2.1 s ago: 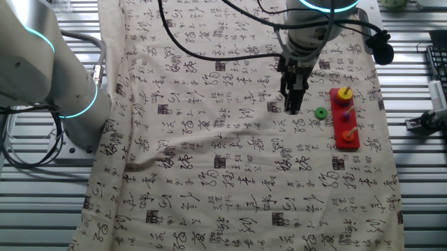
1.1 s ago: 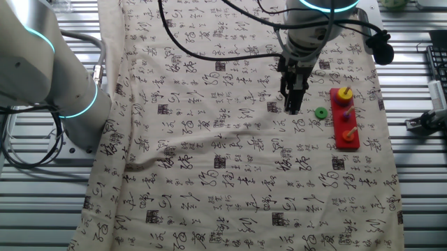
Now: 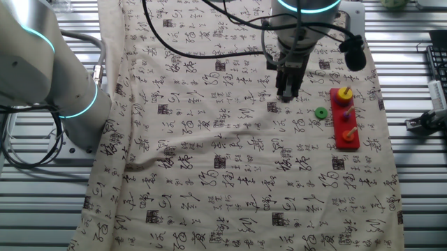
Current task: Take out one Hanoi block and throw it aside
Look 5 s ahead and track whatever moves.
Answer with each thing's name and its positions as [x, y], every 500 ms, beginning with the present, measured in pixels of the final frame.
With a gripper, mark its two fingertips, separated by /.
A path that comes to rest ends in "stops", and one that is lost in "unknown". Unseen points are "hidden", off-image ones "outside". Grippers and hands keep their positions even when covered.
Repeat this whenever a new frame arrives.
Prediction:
robot gripper: [286, 102]/[285, 92] [288, 99]/[286, 85] [288, 99]/[286, 85] [290, 98]/[288, 84] [295, 94]/[292, 80] [300, 91]/[297, 76] [311, 84]/[307, 70] [317, 75]/[312, 62] [321, 74]/[316, 61] [327, 75]/[321, 62] [333, 78]/[325, 65]

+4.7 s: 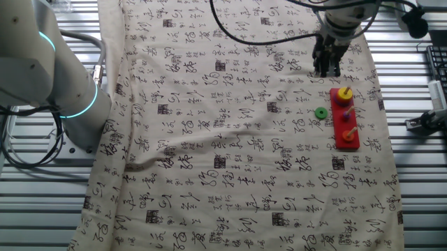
robot gripper: [330, 77]/[323, 63] [334, 79]/[327, 66] [337, 82]/[329, 68] [336, 84]/[329, 70] [335, 84]/[328, 70] [336, 84]/[329, 70] stops

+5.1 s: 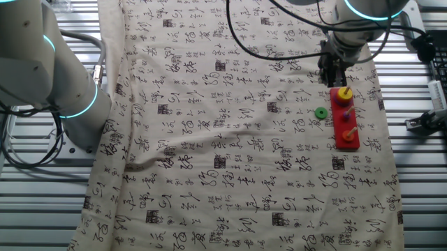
robot gripper: [336, 87]/[328, 73] [338, 86]/[330, 72] [337, 84]/[329, 70] [338, 83]/[329, 70] [346, 86]/[337, 72] [354, 89]/[344, 74] [362, 87]/[351, 73] [364, 87]/[354, 73] [362, 88]/[355, 75] [360, 90]/[355, 76] [360, 93]/[355, 79]

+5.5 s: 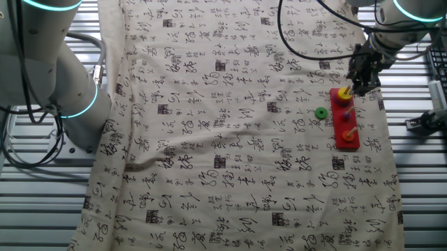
robot gripper: [360, 96]/[355, 81] [359, 97]/[354, 82] [357, 98]/[352, 83] [355, 99]/[350, 85] [355, 100]/[350, 86] [354, 101]/[349, 86] [354, 102]/[349, 86] [352, 102]/[348, 87] stops

